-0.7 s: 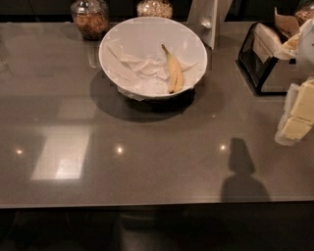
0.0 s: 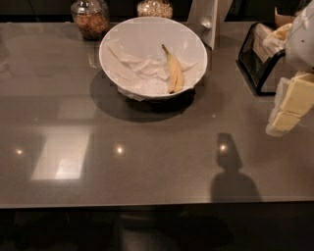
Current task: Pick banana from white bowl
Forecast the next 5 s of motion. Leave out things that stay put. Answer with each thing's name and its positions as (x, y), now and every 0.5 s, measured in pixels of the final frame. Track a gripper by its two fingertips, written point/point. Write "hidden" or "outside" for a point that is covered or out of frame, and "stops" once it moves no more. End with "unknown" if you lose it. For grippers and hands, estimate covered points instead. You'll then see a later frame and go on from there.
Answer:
robot gripper: (264, 43)/(269, 133) (223, 21)/(245, 113) (199, 11)/(234, 101) (184, 6)/(230, 94) (169, 10)/(224, 91) (152, 21)/(216, 89) (140, 34)/(208, 87) (130, 42)/(199, 83) (127, 41)/(197, 79) (125, 43)/(195, 75) (121, 47)/(189, 67)

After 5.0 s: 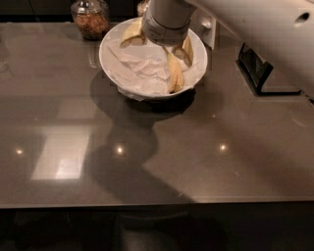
yellow banana: (174, 70) (174, 70) (174, 70) (174, 70) (174, 70) (174, 70) (174, 70) (173, 71) (175, 69) (176, 64) (175, 54)
robot gripper: (121, 47)/(189, 67) (137, 58)/(176, 66) (145, 63)/(175, 67) (148, 66)/(180, 69) (152, 69)/(184, 72) (156, 73)/(186, 74) (162, 76)/(185, 77) (165, 77)/(183, 79) (167, 72)/(184, 75) (168, 64)/(185, 69) (168, 52)/(184, 63)

